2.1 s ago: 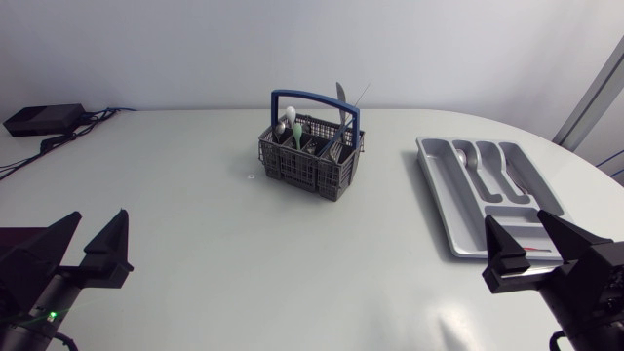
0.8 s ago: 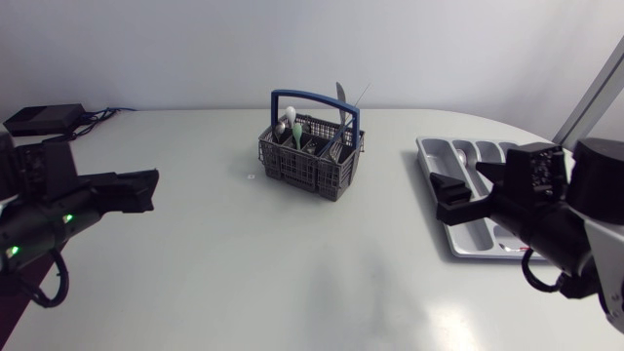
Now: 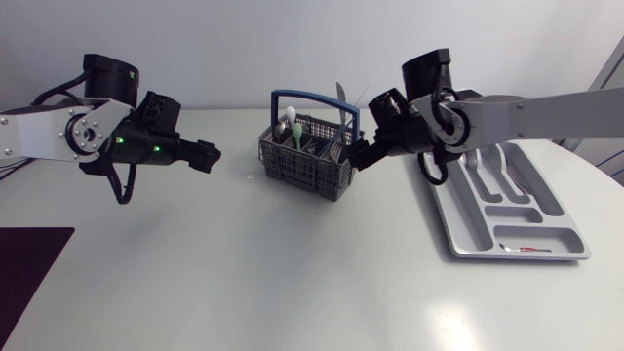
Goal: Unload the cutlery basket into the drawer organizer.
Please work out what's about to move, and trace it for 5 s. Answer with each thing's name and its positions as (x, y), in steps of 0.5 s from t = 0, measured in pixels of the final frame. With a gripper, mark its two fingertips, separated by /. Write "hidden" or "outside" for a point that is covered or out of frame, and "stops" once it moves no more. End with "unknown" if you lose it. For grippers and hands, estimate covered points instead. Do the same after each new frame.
grey cutlery basket with blue handle: (311, 155) (307, 153) (304, 180) (303, 217) (304, 219) (303, 217) (295, 203) (293, 196) stops
silver fork: (312, 158) (310, 159) (311, 191) (314, 233) (315, 234) (314, 231) (312, 217) (311, 207) stops
silver fork: (332, 164) (329, 164) (331, 198) (340, 241) (342, 243) (342, 239) (339, 220) (334, 208) stops
blue chopstick: (335, 138) (332, 138) (332, 168) (335, 207) (337, 208) (336, 205) (329, 189) (326, 180) stops
robot's left gripper: (183, 151)/(218, 161) (184, 146)/(216, 154) (187, 156)/(218, 165) (187, 167)/(217, 182) (203, 188)/(223, 206) (234, 216)/(236, 218) (235, 209)/(235, 210) (234, 203)/(235, 203) (219, 182)/(221, 183) (249, 187)/(260, 203) (293, 204)/(303, 226)
robot's right gripper: (343, 153)/(370, 137) (340, 141)/(348, 136) (343, 162)/(349, 157) (351, 203)/(370, 188) (388, 211)/(399, 201) (368, 221)/(368, 221) (350, 196)/(350, 196) (345, 186)/(345, 186) (349, 183)/(356, 177) (375, 194)/(402, 172) (388, 207)/(416, 183)

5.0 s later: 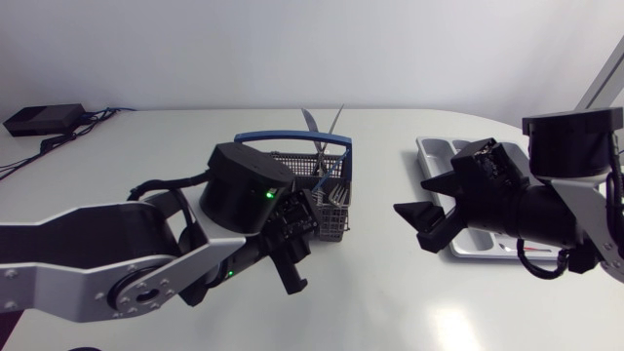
silver fork: (311, 205) (311, 205) hidden hidden hidden hidden (324, 151) (335, 158) stops
robot's left gripper: (294, 205)/(303, 226) (303, 186)/(313, 207) (306, 188)/(312, 202) (308, 191)/(309, 193) (298, 161)/(298, 161) (284, 124)/(284, 124) (295, 115)/(295, 115) (315, 124)/(315, 124) (312, 130)/(312, 130) (314, 127)/(314, 127) (313, 125)/(314, 125)
robot's right gripper: (388, 207)/(416, 183) (386, 221)/(414, 196) (385, 219)/(412, 195) (382, 221)/(409, 196) (377, 227)/(403, 201) (379, 224)/(407, 193) (373, 205)/(404, 169) (326, 171)/(355, 142) (319, 162)/(337, 145) (321, 162)/(332, 152) (324, 157)/(326, 156)

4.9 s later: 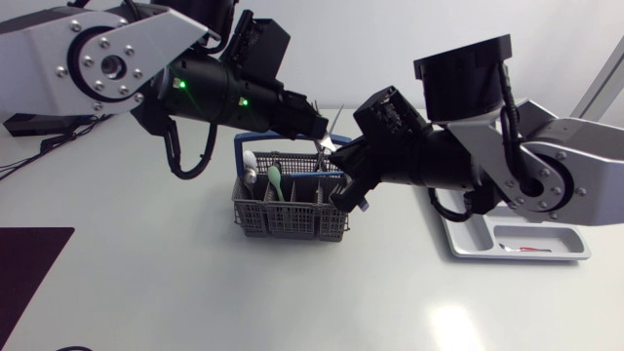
silver fork: (337, 157) (337, 160) (416, 155) (494, 149) (508, 150) (499, 164) (489, 172) stops
robot's left gripper: (313, 125)/(314, 125) (296, 93)/(328, 101) (279, 73)/(316, 88) (297, 120)/(326, 150) (301, 140)/(324, 173) (302, 146)/(324, 179) (304, 165)/(322, 202) (320, 173)/(330, 216) (332, 167)/(332, 205) (335, 185)/(331, 211) (327, 181)/(325, 198)
robot's right gripper: (324, 157)/(326, 156) (328, 163)/(329, 162) (423, 146)/(424, 145) (481, 148)/(483, 148) (495, 145)/(497, 144) (491, 162)/(492, 162) (482, 168)/(498, 167) (477, 170)/(502, 167) (445, 197)/(467, 185) (431, 211)/(453, 195) (401, 216)/(423, 193)

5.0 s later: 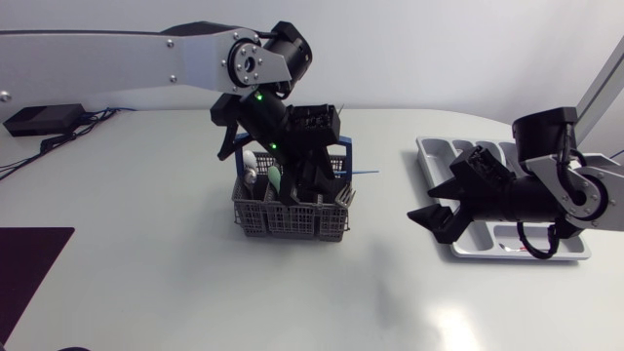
silver fork: (337, 206) (337, 206) (337, 206) (336, 203) (337, 193) (337, 190) (339, 210) (340, 211) (338, 209) (335, 201) (331, 193)
robot's left gripper: (327, 181)/(325, 198) (315, 186)/(313, 206) (305, 186)/(304, 211) (305, 183)/(306, 212) (316, 172)/(321, 206) (326, 173)/(332, 207) (325, 182)/(331, 215) (320, 189)/(325, 221) stops
robot's right gripper: (401, 216)/(423, 193) (350, 210)/(371, 182) (332, 205)/(345, 189) (335, 195)/(337, 193) (340, 176)/(342, 174) (337, 177)/(339, 174) (328, 206)/(343, 187) (337, 227)/(355, 203) (338, 219)/(347, 208) (336, 209)/(336, 208) (334, 190)/(334, 190)

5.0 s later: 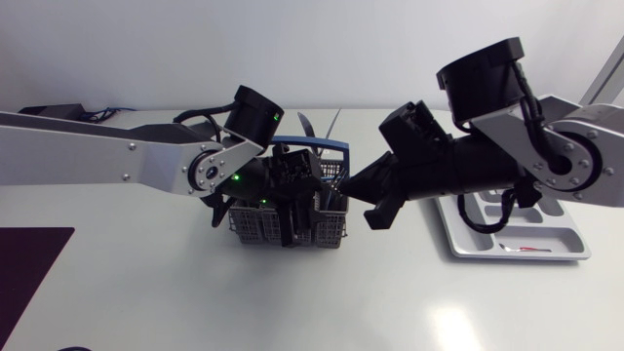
silver fork: (331, 193) (349, 182) (367, 172) (374, 173) (377, 176) (378, 170) (378, 162) (383, 148) stops
robot's left gripper: (316, 191)/(321, 223) (318, 170)/(327, 204) (342, 149)/(352, 187) (345, 184)/(346, 219) (347, 196)/(348, 213) (347, 211)/(346, 214) (347, 211)/(347, 211) (358, 202)/(358, 202) stops
robot's right gripper: (334, 190)/(334, 190) (360, 153)/(360, 153) (384, 148)/(384, 148) (395, 160)/(395, 160) (399, 165)/(399, 165) (401, 171)/(401, 171) (419, 194)/(415, 169) (367, 204)/(379, 174) (349, 192)/(358, 173) (353, 173)/(362, 158) (356, 162)/(356, 160)

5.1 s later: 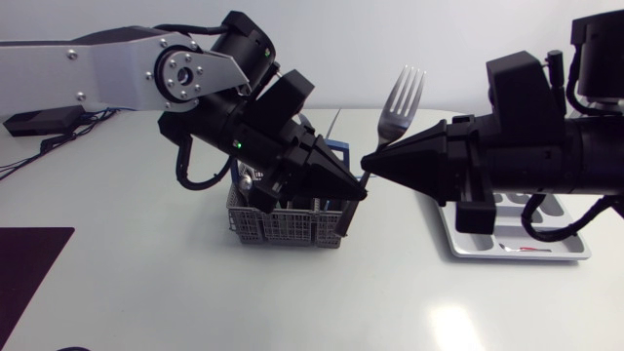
silver fork: (382, 146) (423, 147) (464, 148) (497, 147) (510, 146) (502, 163) (494, 170) stops
robot's left gripper: (359, 202)/(358, 205) (336, 127)/(345, 145) (306, 125)/(331, 154) (293, 124)/(320, 155) (292, 125)/(319, 156) (298, 128)/(326, 160) (294, 127)/(322, 161) (298, 152)/(320, 193) (302, 174)/(317, 217) (333, 192)/(344, 236) (342, 190)/(351, 222)
robot's right gripper: (356, 163)/(356, 162) (388, 154)/(388, 154) (460, 133)/(460, 133) (492, 138)/(492, 138) (505, 138)/(505, 138) (495, 155)/(496, 155) (483, 156)/(502, 155) (477, 147)/(501, 141) (467, 184)/(491, 175) (458, 195)/(482, 185) (450, 197)/(473, 187)

